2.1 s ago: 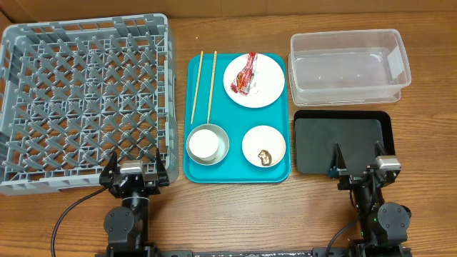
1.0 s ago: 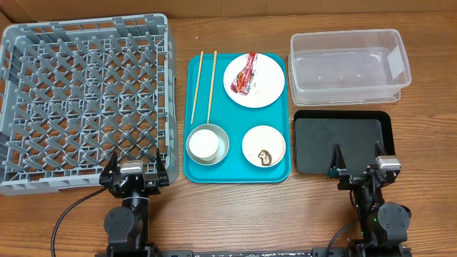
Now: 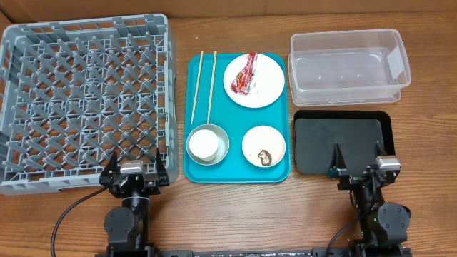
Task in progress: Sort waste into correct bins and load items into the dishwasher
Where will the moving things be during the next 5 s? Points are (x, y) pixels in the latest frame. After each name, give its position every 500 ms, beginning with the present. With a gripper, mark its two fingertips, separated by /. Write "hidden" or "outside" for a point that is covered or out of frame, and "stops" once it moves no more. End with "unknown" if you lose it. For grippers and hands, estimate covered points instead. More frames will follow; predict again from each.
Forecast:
crumpled white napkin: (262, 79) (262, 79) (262, 79) (262, 79) hidden hidden (286, 36) hidden hidden (308, 73) (308, 73)
red wrapper: (244, 74) (244, 74) (244, 74) (244, 74) (244, 74) (242, 72) (244, 74) (244, 74) (244, 74) (244, 74) (251, 65)
robot's left gripper: (116, 153)/(156, 150) (122, 141)/(164, 145) (127, 117)/(172, 130) (146, 85)/(183, 94) (163, 102)/(194, 106) (130, 95)/(176, 113) (105, 110)/(158, 123) (109, 119)/(160, 131) (110, 124)/(161, 135) (116, 140)/(164, 151) (117, 145)/(165, 155)
robot's right gripper: (336, 144)/(375, 143) (330, 145)/(366, 139) (328, 104)/(365, 99) (276, 60)/(302, 65) (245, 84)/(272, 82) (270, 87)/(270, 87) (296, 50)/(297, 50) (285, 62)/(304, 64) (231, 72)/(253, 68) (246, 81)/(259, 81) (254, 87)/(254, 87)

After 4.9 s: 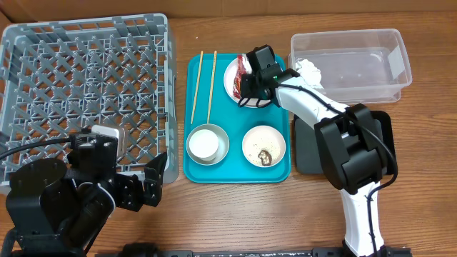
red wrapper: (241, 76) (281, 36) (323, 79) (325, 79) (325, 79) (325, 79) (325, 79) hidden hidden hidden hidden
white cup: (204, 143) (204, 143) (204, 143) (204, 143) (204, 143) (208, 139) (215, 119) (216, 98) (214, 98) stops
robot's left gripper: (117, 145)/(165, 155) (117, 145)/(165, 155) (117, 145)/(165, 155) (113, 116)/(163, 129) (118, 120)/(160, 114) (132, 124)/(170, 115) (150, 99)/(176, 89) (185, 89)/(186, 92) (215, 104)/(213, 108) (200, 96)/(198, 98) (200, 99)/(198, 100)
robot's right gripper: (250, 86)/(250, 86) (296, 52)/(296, 52) (318, 72)/(333, 76) (251, 93)/(266, 91) (215, 135)/(226, 131) (221, 140)/(221, 140) (237, 93)/(237, 93) (230, 90)/(230, 90) (227, 87)/(227, 87) (226, 86)/(226, 86) (225, 81)/(225, 81)

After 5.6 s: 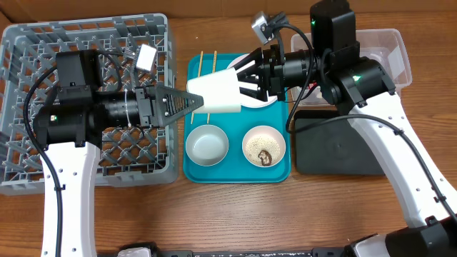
white cup: (214, 92) (167, 105) (102, 129) (80, 138) (87, 137) stops
small pale pink bowl: (264, 146) (264, 146) (264, 146) (264, 146) (264, 146) (264, 146) (264, 146) (265, 146) (272, 141) (287, 127) (303, 125)
brown food scrap: (265, 157) (265, 157) (265, 157) (265, 157) (265, 157) (265, 157) (265, 157) (265, 157) (273, 151) (290, 136) (309, 134)
white rice: (262, 148) (262, 148) (262, 148) (262, 148) (262, 148) (262, 148) (262, 148) (263, 149) (272, 144) (287, 130) (307, 130)
robot's left gripper: (198, 98)/(200, 99) (125, 132)/(139, 118) (68, 162)/(85, 141) (69, 149)/(84, 131) (73, 149)/(91, 124) (100, 107)/(128, 92) (114, 101)/(147, 94) (102, 108)/(146, 102) (102, 107)/(147, 101) (105, 102)/(148, 95) (118, 100)/(157, 93)
robot's right gripper: (226, 85)/(227, 75) (247, 86)/(256, 83) (250, 86)/(262, 83) (251, 86)/(262, 82) (251, 86)/(262, 83) (255, 94)/(270, 93) (233, 137)/(246, 135) (244, 151)/(246, 151) (249, 149)/(249, 149) (256, 119)/(256, 119) (291, 122)/(291, 122)

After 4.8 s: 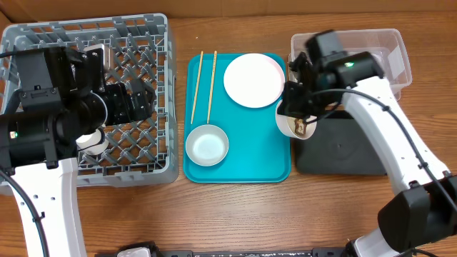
small pale pink bowl: (296, 119) (315, 134) (321, 134) (323, 124) (324, 130) (324, 136) (322, 124) (302, 127) (277, 134) (264, 139) (256, 142)
brown food scrap: (300, 126) (323, 144) (341, 146) (343, 149) (343, 149) (343, 149) (343, 149) hidden hidden hidden hidden
white rice: (296, 122) (322, 141) (337, 155) (332, 151) stops
robot's left gripper: (114, 101)/(154, 94) (118, 100)/(157, 93) (119, 101)/(158, 94) (119, 101)/(158, 94) (119, 101)/(158, 94) (119, 101)/(158, 94) (119, 103)/(158, 96) (119, 104)/(158, 96) (118, 100)/(157, 93) (125, 99)/(164, 93) (169, 92)/(201, 92)
robot's right gripper: (280, 113)/(280, 113) (310, 125)/(310, 125) (323, 127)/(323, 127) (327, 119)/(327, 119) (328, 121)/(328, 121) (327, 130)/(327, 130) (324, 117)/(324, 117) (325, 123)/(325, 124) (263, 137)/(264, 137) (241, 148)/(254, 145) (272, 107)/(293, 107)

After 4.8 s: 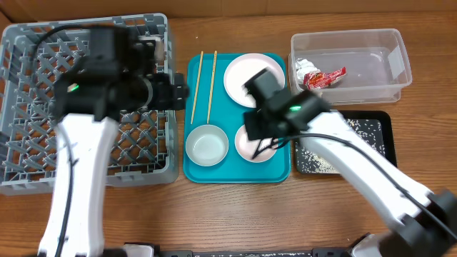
wooden chopstick: (212, 87) (212, 87) (213, 87) (208, 88) (190, 88) (170, 89) (154, 90) (154, 92) stops
wooden chopstick: (196, 87) (196, 87) (196, 87) (196, 87) (196, 87) (196, 87) (196, 87) (196, 87) (196, 87) (191, 88) (178, 92)
robot's left gripper: (151, 92)/(187, 91) (189, 89)/(211, 89) (208, 94)/(220, 94) (208, 97)/(209, 97) (147, 61)/(147, 61) (147, 83)/(147, 83) (152, 97)/(156, 97) (156, 72)/(170, 71) (191, 90)/(202, 91) (195, 96)/(196, 96) (158, 68)/(160, 68)
robot's right gripper: (247, 131)/(262, 128) (289, 103)/(310, 107) stops

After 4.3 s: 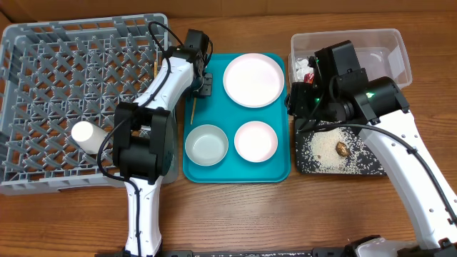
small pale pink bowl: (256, 141) (256, 141) (256, 141) (256, 141) (256, 141) (256, 141) (256, 140) (237, 119) (191, 88) (153, 85) (115, 81)
wooden chopstick: (196, 87) (183, 90) (170, 94) (156, 97) (156, 99) (156, 99) (156, 99) (156, 99) hidden hidden (156, 99)
robot's left gripper: (194, 92)/(199, 92) (184, 83)/(185, 83) (147, 78)/(149, 78) (150, 93)/(158, 93) (179, 85)/(191, 85) (229, 121)/(240, 123) (232, 137)/(239, 138) (235, 136)/(235, 136) (100, 80)/(100, 80) (71, 78)/(71, 78) (91, 77)/(91, 77)

